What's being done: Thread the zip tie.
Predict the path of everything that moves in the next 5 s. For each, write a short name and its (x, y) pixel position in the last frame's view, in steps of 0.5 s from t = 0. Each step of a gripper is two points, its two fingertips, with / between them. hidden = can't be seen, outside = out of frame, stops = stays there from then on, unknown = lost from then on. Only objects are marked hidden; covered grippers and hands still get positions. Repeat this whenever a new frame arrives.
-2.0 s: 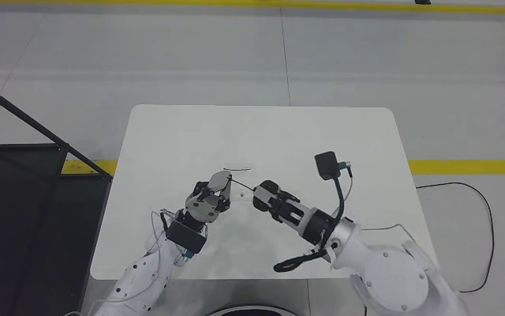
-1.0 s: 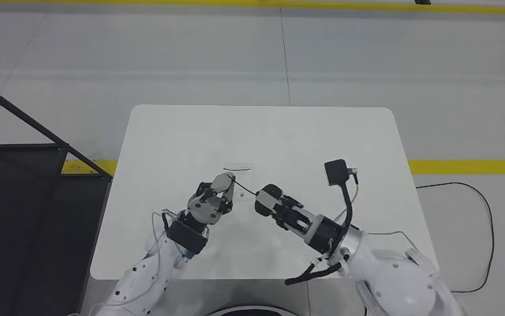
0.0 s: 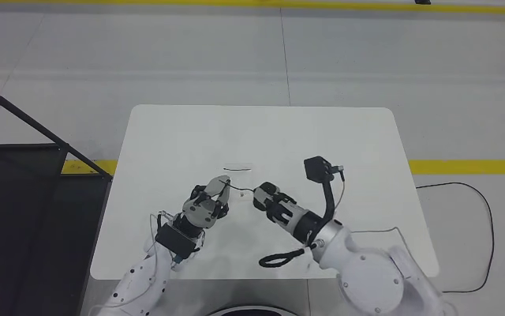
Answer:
black zip tie: (237, 187) (237, 188) (235, 198) (228, 201) (222, 193) (226, 187) (240, 188) (247, 189) (249, 190) (254, 188) (250, 202)
robot's left gripper: (229, 180)/(229, 181) (231, 181)/(231, 181) (228, 185)/(228, 185) (228, 191)/(228, 191) (219, 180)/(219, 180) (220, 175)/(220, 175) (238, 173)/(238, 173) (246, 176)/(246, 177) (248, 178)/(248, 178) (250, 179)/(250, 181) (213, 177)/(211, 213)
robot's right gripper: (255, 189)/(256, 189) (253, 193)/(254, 193) (252, 198)/(269, 199) (262, 208)/(281, 205) (273, 234)/(276, 210) (277, 227)/(280, 204) (259, 220)/(266, 194) (249, 206)/(255, 194) (253, 200)/(255, 195) (257, 197)/(257, 197) (262, 212)/(262, 212)

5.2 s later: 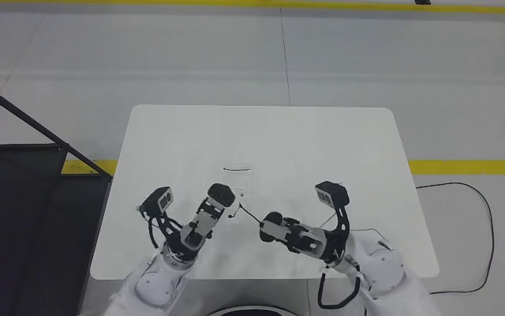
black zip tie: (246, 213) (245, 221) (244, 228) (244, 234) (246, 231) (247, 228) (249, 229) (252, 232) (249, 234) (230, 228) (236, 199)
robot's left gripper: (226, 185)/(211, 221) (235, 189)/(209, 211) (247, 216)/(191, 201) (247, 224)/(218, 215) (242, 222)/(223, 216) (241, 222)/(227, 217) (236, 220)/(235, 220) (228, 217)/(227, 217) (222, 222)/(222, 222) (208, 193)/(167, 200) (190, 187)/(147, 201)
robot's right gripper: (261, 224)/(261, 223) (261, 231)/(261, 231) (264, 237)/(263, 237) (258, 240)/(257, 240) (258, 237)/(257, 237) (260, 235)/(260, 235) (267, 235)/(267, 235) (288, 239)/(288, 239) (283, 245)/(283, 245) (250, 243)/(250, 242) (250, 218)/(250, 218)

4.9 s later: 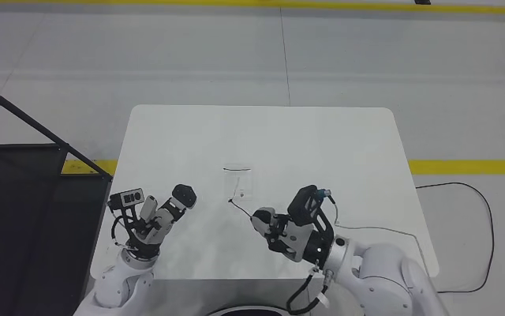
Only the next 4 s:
black zip tie: (237, 200) (238, 193) (250, 175) (246, 177) (242, 179) (240, 181) (243, 177) stops
robot's left gripper: (191, 188)/(149, 201) (195, 186)/(154, 199) (196, 185)/(153, 197) (175, 177)/(129, 189) (176, 178)/(130, 191) (176, 178)/(131, 192) (176, 179)/(131, 193) (180, 182)/(137, 199) (197, 183)/(170, 206)
robot's right gripper: (250, 218)/(251, 218) (251, 213)/(251, 213) (254, 190)/(255, 189) (245, 187)/(245, 187) (244, 191)/(244, 191) (241, 197)/(245, 192) (236, 201)/(246, 190) (233, 202)/(272, 178) (276, 204)/(344, 188)

